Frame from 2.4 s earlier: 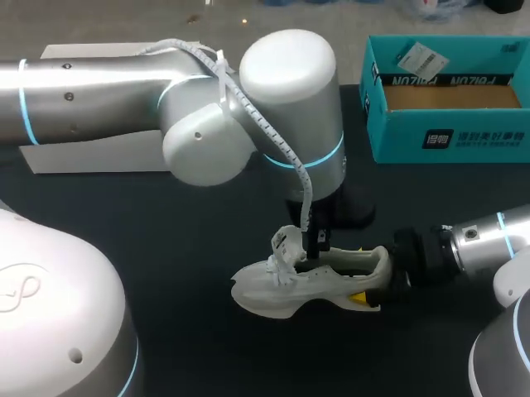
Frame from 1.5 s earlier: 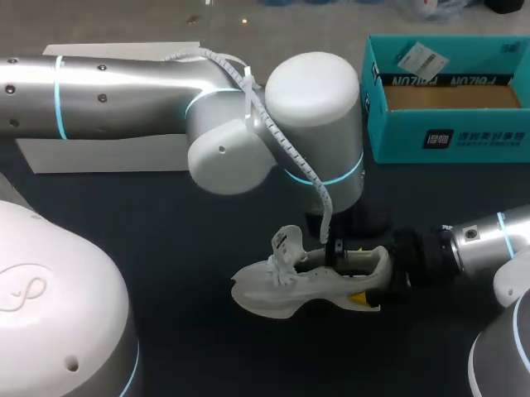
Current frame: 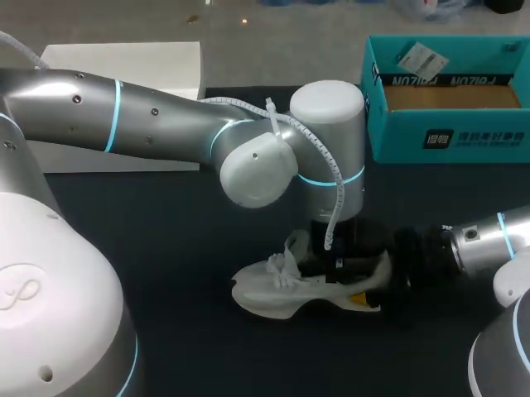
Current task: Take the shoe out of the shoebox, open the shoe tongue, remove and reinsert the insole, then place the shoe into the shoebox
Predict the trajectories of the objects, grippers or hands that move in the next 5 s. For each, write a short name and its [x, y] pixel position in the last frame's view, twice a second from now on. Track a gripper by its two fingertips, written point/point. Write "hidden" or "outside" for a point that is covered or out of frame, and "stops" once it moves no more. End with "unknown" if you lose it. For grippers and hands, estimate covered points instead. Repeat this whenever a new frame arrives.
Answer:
blue and black insole: [316, 282] [316, 282] [316, 282] [316, 282] [317, 279] [320, 270] [329, 264] [336, 261] [337, 262] stops
robot's left gripper: [336, 290]/[336, 292] [337, 286]/[336, 296] [334, 287]/[334, 291] [334, 289]/[334, 291] [329, 280]/[329, 281] [326, 266]/[327, 268] [342, 253]/[342, 255] [336, 257]/[339, 272] [337, 267]/[338, 273] [341, 268]/[342, 271] [344, 260]/[345, 267]

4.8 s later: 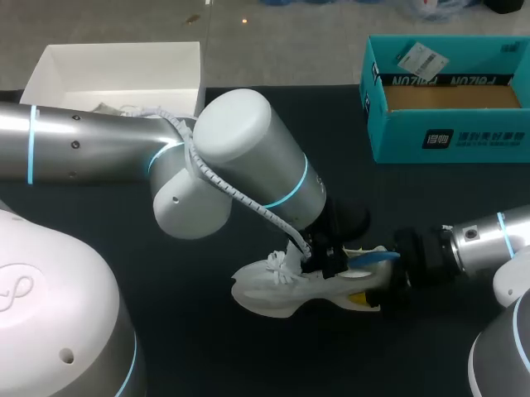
blue and black insole: [339, 266] [339, 262] [350, 246] [362, 219] [365, 211] [366, 197] [366, 182] [364, 177] [376, 185] [356, 194] [346, 197]
robot's left gripper: [343, 260]/[345, 270] [345, 263]/[346, 265] [362, 239]/[363, 241] [370, 208]/[370, 210] [362, 207]/[362, 210] [372, 198]/[373, 200] [355, 164]/[356, 165] [358, 156]/[358, 157] [371, 162]/[371, 162] [344, 172]/[344, 173] [335, 177]/[334, 177]

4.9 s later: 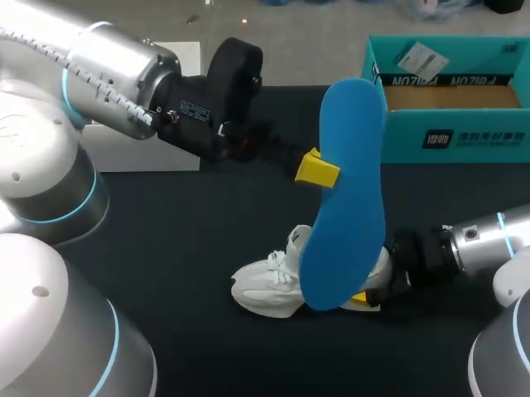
robot's right gripper: [350, 299]/[349, 267] [350, 299]/[349, 267] [350, 299]/[349, 267] [356, 293]/[357, 255] [377, 280]/[373, 240] [379, 273]/[378, 231] [376, 280]/[375, 238] [374, 281]/[370, 241] [375, 281]/[371, 241] [375, 281]/[371, 241] [365, 256]/[360, 215]

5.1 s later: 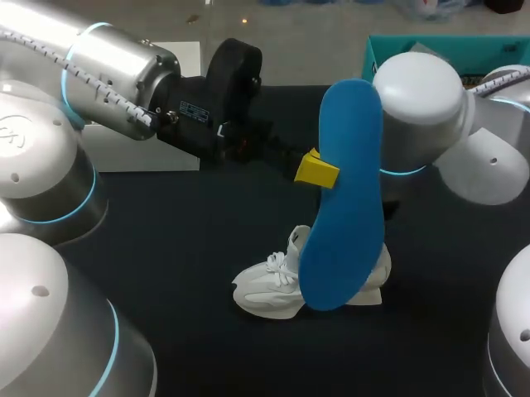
white sneaker: [312, 277] [312, 277] [312, 277] [303, 240] [300, 233] [302, 228] [307, 231] [309, 235] stops
robot's right gripper: [360, 256]/[355, 215] [331, 266]/[324, 231] [323, 257]/[321, 251] [320, 232]/[320, 231] [321, 229]/[322, 228] [316, 218]/[317, 218] [318, 232]/[320, 232] [322, 231]/[323, 231] [317, 239]/[321, 239] [320, 219]/[351, 227] [355, 181]/[389, 199]

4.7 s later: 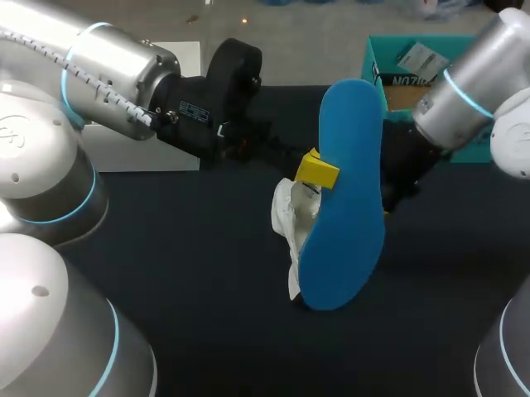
blue and black insole: [345, 198] [345, 198] [345, 198] [345, 198] [345, 198] [345, 198] [342, 193] [328, 172] [326, 151] [325, 141] [324, 135]
robot's left gripper: [335, 177]/[334, 177] [335, 177]/[334, 177] [335, 177]/[334, 177] [335, 177]/[334, 177] [335, 177]/[334, 177] [335, 177]/[334, 177] [335, 180]/[334, 181] [318, 169]/[317, 171] [317, 149]/[316, 151] [314, 139]/[313, 142] [308, 132]/[308, 134]
robot's right gripper: [331, 203]/[366, 216] [359, 180]/[392, 197] [381, 139]/[404, 168] [413, 114]/[418, 152] [396, 97]/[396, 139] [374, 98]/[372, 138] [367, 100]/[367, 139] stops

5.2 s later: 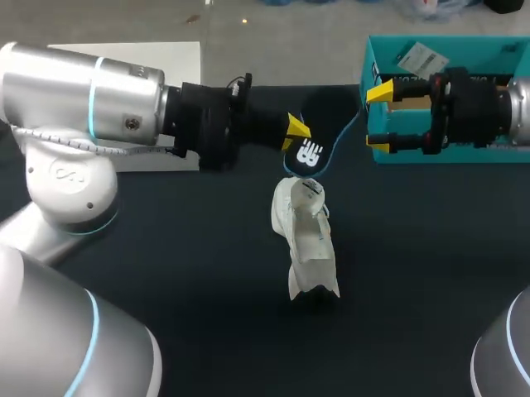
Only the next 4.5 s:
blue and black insole: [323, 132] [334, 135] [344, 138] [346, 146] [344, 154] [338, 160] [332, 161] [325, 159] [323, 155] [324, 155]
robot's left gripper: [309, 135]/[309, 137] [326, 149]/[325, 150] [337, 154]/[337, 156] [337, 152]/[336, 156] [322, 104]/[308, 145] [308, 84]/[275, 127] [314, 80]/[271, 115] [320, 74]/[269, 98] [336, 75]/[280, 85] [342, 79]/[285, 82]
robot's right gripper: [367, 99]/[367, 138] [361, 96]/[363, 129] [352, 107]/[352, 122] [351, 123]/[352, 125] [344, 136]/[345, 138] [337, 139]/[338, 141] [332, 138]/[332, 140] [326, 137]/[327, 139] [326, 134]/[326, 136] [327, 133]/[328, 135]

